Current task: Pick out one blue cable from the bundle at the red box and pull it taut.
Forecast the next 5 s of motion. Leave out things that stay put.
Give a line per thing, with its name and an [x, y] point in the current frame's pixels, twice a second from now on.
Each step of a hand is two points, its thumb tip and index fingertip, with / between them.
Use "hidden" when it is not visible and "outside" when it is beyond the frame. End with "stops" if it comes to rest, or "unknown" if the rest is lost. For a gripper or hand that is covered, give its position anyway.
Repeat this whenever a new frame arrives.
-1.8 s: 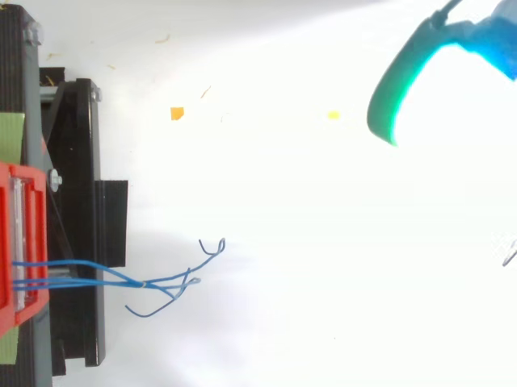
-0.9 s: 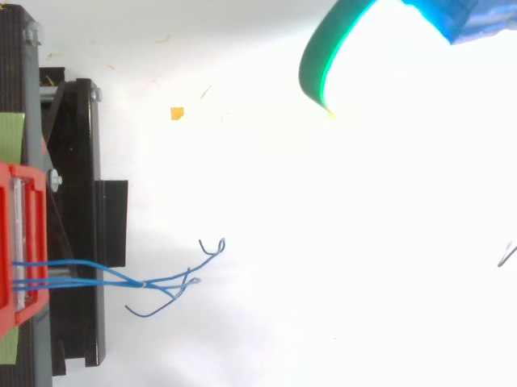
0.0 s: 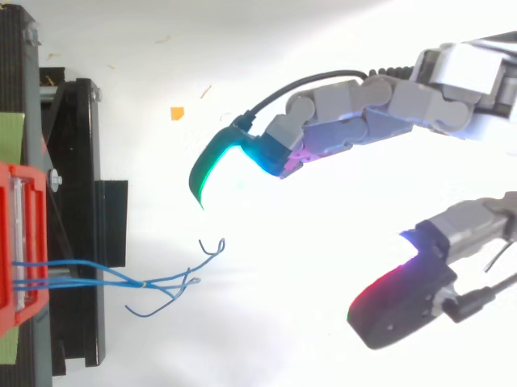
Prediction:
blue cable: [133, 283] [133, 283] [133, 283] [133, 283] [133, 283] [133, 283] [133, 283] [135, 287] [135, 293] [136, 302] [135, 302]
blue cable: [113, 273] [113, 273] [113, 273] [113, 273] [113, 273] [113, 273] [113, 273] [113, 275] [113, 280] [112, 287] [112, 287]
blue cable: [121, 285] [121, 285] [121, 285] [121, 285] [121, 285] [121, 285] [121, 285] [122, 289] [122, 294] [122, 302] [121, 302]
robot hand: [342, 302]/[216, 218] [290, 307]/[187, 230] [246, 306]/[164, 240] [179, 310]/[111, 253] [165, 335]/[103, 277] [166, 324]/[117, 284] [166, 295]/[123, 264] [167, 319]/[122, 279] [168, 341]/[123, 295] [169, 339]/[132, 301] [174, 343]/[135, 300]

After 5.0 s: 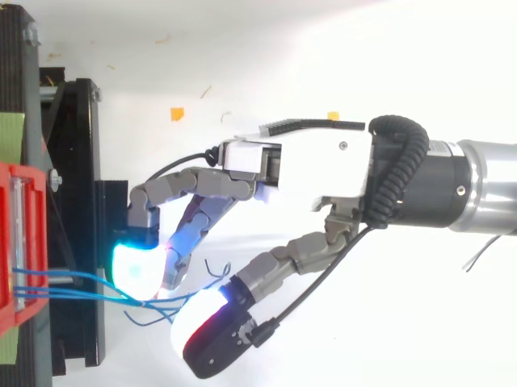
blue cable: [135, 302] [133, 300] [133, 312] [133, 324] [134, 329] [140, 328] [146, 325] [151, 329] [161, 317] [172, 293] [179, 282]
blue cable: [112, 287] [111, 285] [111, 295] [110, 304] [110, 308] [115, 306] [119, 304] [129, 309] [151, 299] [169, 277] [176, 266]
blue cable: [121, 302] [120, 300] [119, 311] [119, 322] [120, 327] [125, 326] [129, 326] [136, 332] [146, 320] [154, 300] [159, 291]
robot hand: [174, 343]/[135, 300] [159, 345]/[120, 303] [151, 351]/[118, 319] [143, 357]/[116, 335] [140, 344]/[117, 341] [152, 352]/[126, 342] [157, 358]/[136, 343] [176, 358]/[160, 347] [223, 335]/[205, 330] [263, 302]/[245, 301] [278, 291]/[260, 289]

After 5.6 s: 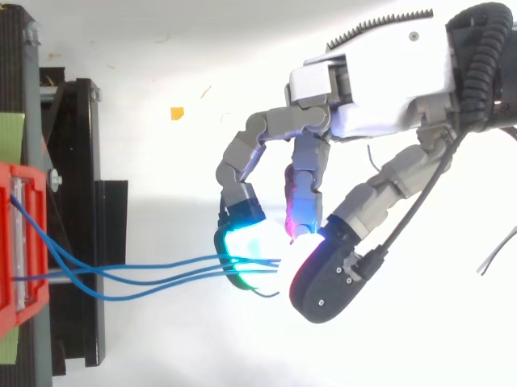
blue cable: [179, 264] [179, 264] [178, 264] [177, 263] [178, 264] [181, 268] [173, 262] [174, 256] [177, 249] [173, 260] [172, 268]
blue cable: [163, 287] [163, 288] [162, 290] [161, 290] [162, 289] [164, 289] [160, 297] [162, 296] [167, 307] [163, 314] [163, 314]
robot hand: [282, 292]/[266, 288] [281, 290]/[265, 287] [280, 287]/[263, 285] [277, 284]/[262, 283] [282, 288]/[263, 283] [296, 297]/[265, 285] [267, 277]/[258, 285] [268, 278]/[263, 279] [295, 292]/[270, 278] [278, 280]/[263, 281] [262, 271]/[262, 280]

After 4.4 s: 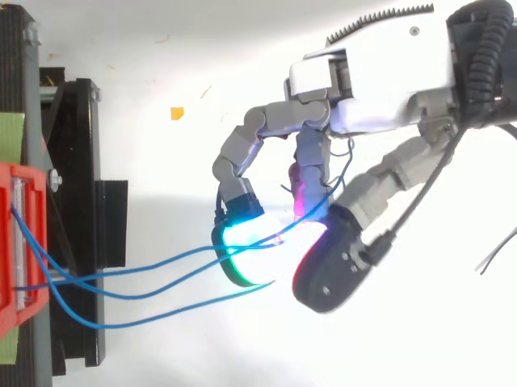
blue cable: [178, 281] [178, 281] [179, 277] [181, 270] [180, 273] [178, 282] [178, 282] [178, 283] [178, 284] [176, 277] [175, 264]
blue cable: [174, 259] [172, 266] [174, 280] [179, 295] [179, 300] [179, 299] [179, 301] [179, 308] [179, 315] [179, 319] [178, 320]
blue cable: [163, 314] [163, 314] [164, 313] [165, 313] [165, 315] [165, 315] [165, 316] [164, 320] [163, 325] stops
robot hand: [281, 282]/[263, 281] [265, 273]/[262, 280] [266, 273]/[262, 278] [285, 284]/[266, 276] [280, 276]/[265, 276] [261, 260]/[257, 276] [259, 265]/[260, 276] [261, 268]/[261, 279] [262, 271]/[261, 281] [260, 268]/[258, 284] [258, 257]/[255, 278]

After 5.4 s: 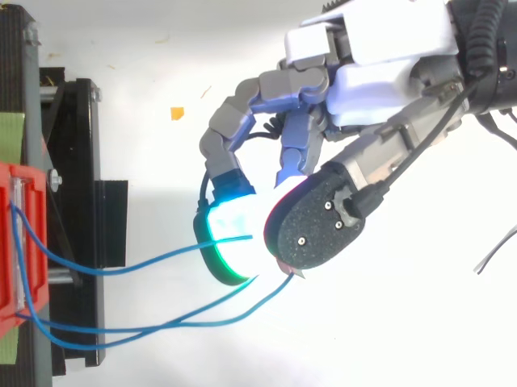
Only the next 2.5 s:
blue cable: [162, 327] [162, 328] [162, 349] [162, 346] stops
robot hand: [257, 248]/[252, 274] [258, 248]/[252, 273] [263, 260]/[254, 284] stops

